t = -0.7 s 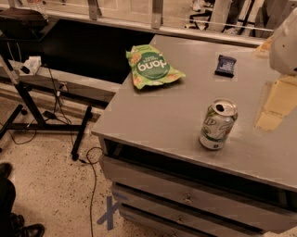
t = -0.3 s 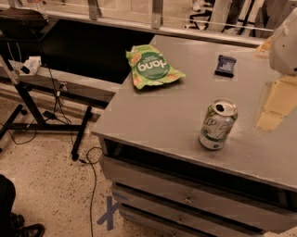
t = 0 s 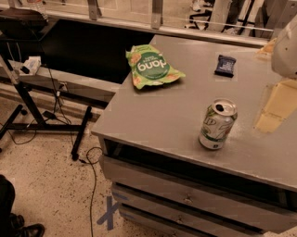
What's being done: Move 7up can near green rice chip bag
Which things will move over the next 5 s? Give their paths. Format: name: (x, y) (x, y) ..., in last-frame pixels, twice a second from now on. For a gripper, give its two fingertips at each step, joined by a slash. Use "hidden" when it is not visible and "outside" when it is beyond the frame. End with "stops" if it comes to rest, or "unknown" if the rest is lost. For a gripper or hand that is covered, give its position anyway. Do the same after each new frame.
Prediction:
7up can: (218, 124) (218, 124) (218, 124) (218, 124) (218, 124) (218, 124) (220, 116) (222, 105) (220, 101) (210, 96) (190, 79)
robot gripper: (258, 130)/(256, 55) (242, 137)/(249, 68) (229, 139)/(240, 76) (219, 139)/(233, 82) (216, 144)/(231, 88) (212, 137)/(227, 103) (211, 127)/(227, 99) (213, 116)/(229, 87) (212, 112)/(227, 83) (201, 106)/(217, 79) (181, 88)/(197, 65)

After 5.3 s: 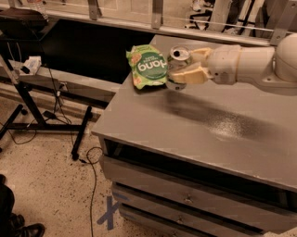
7up can: (179, 68) (182, 55) (193, 40) (189, 43) (182, 53) stops
robot gripper: (169, 75)/(185, 55) (174, 61)/(188, 42) (184, 45)/(198, 27) (180, 48)/(194, 31) (174, 58)/(188, 42) (174, 58)/(187, 43) (173, 58)/(187, 43) (172, 61)/(188, 43) (168, 70)/(189, 42) (171, 76)/(195, 41) (181, 73)/(207, 42)

